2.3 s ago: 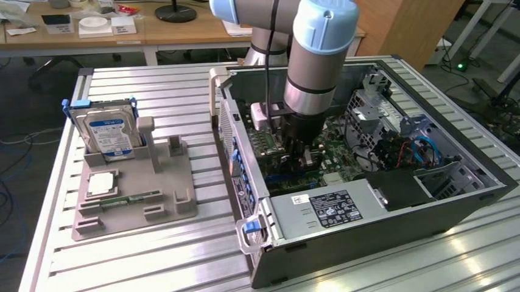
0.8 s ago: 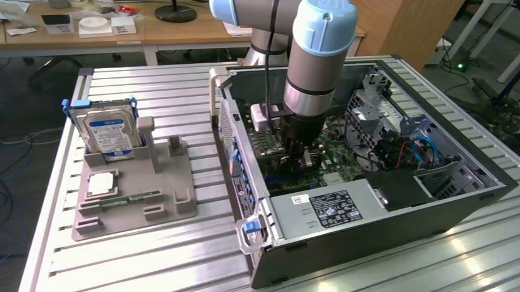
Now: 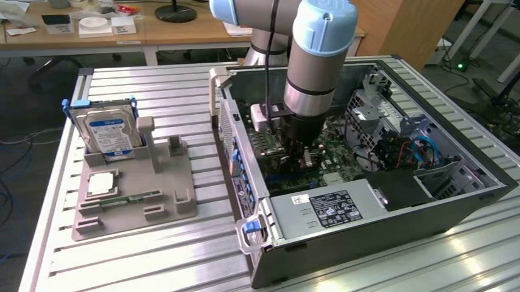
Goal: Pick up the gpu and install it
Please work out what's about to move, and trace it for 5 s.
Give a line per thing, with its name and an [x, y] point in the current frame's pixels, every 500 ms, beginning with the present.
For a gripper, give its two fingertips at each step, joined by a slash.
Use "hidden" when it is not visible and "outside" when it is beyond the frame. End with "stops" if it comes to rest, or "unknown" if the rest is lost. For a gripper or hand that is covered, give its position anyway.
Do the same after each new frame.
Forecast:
gripper: [289, 168]/[291, 175] [289, 168]/[291, 175] [289, 168]/[291, 175] [288, 169]/[291, 176] [288, 169]/[291, 177] [288, 170]/[290, 177] [288, 170]/[290, 177] [288, 170]/[290, 177] [289, 164]/[292, 173] [291, 157]/[295, 166] [293, 150]/[297, 160]

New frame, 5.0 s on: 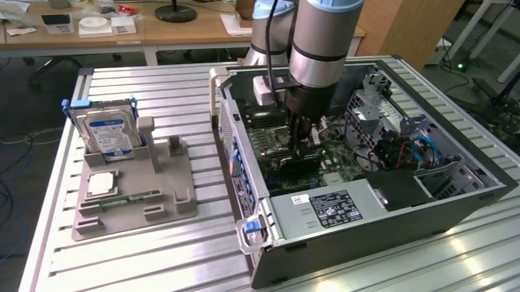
gripper: [293, 150]/[297, 160] [294, 151]/[296, 158] [295, 154]/[295, 155] [295, 154]/[295, 155] [295, 154]/[295, 155] [295, 154]/[295, 155] [294, 155]/[294, 155] [292, 155]/[292, 155] [286, 156]/[286, 156] stops

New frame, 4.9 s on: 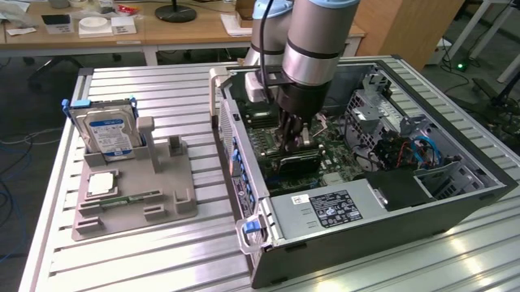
gripper: [285, 155]/[285, 155] [284, 154]/[284, 154] [278, 155]/[278, 155] [275, 155]/[275, 155] [274, 155]/[274, 155] [272, 155]/[272, 155] [267, 154]/[267, 154] [263, 152]/[263, 152] [259, 151]/[259, 151] [255, 151]/[255, 151] [253, 151]/[253, 151]

